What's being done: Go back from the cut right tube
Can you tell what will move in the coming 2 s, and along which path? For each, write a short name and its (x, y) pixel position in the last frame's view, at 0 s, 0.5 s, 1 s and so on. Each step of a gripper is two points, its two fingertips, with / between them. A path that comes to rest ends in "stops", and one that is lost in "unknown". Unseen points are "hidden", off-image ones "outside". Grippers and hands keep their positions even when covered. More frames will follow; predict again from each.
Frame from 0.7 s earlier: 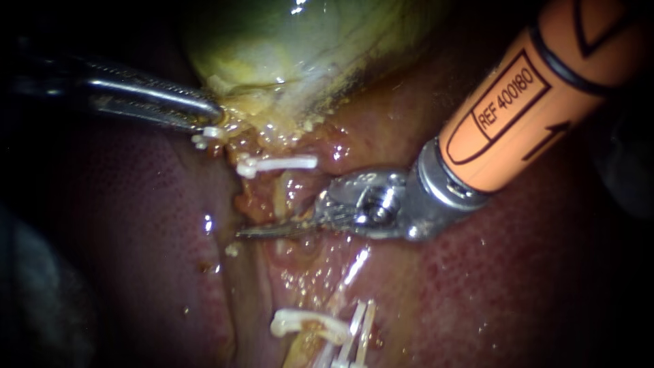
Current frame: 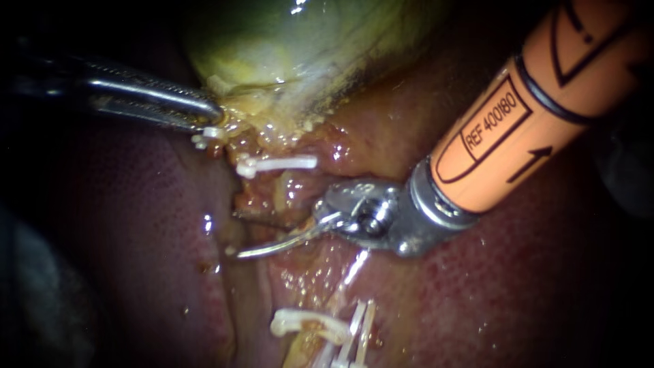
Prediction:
green gallbladder: (310, 53) (310, 53) (310, 53) (314, 58) (318, 65)
left gripper: (227, 114)/(219, 131) (225, 112)/(217, 129) (225, 112)/(217, 129) (234, 121)/(226, 138) (267, 136)/(257, 154)
right gripper: (234, 214)/(235, 256) (300, 214)/(296, 273) (415, 179)/(414, 242) (427, 178)/(425, 242) (428, 178)/(427, 242)

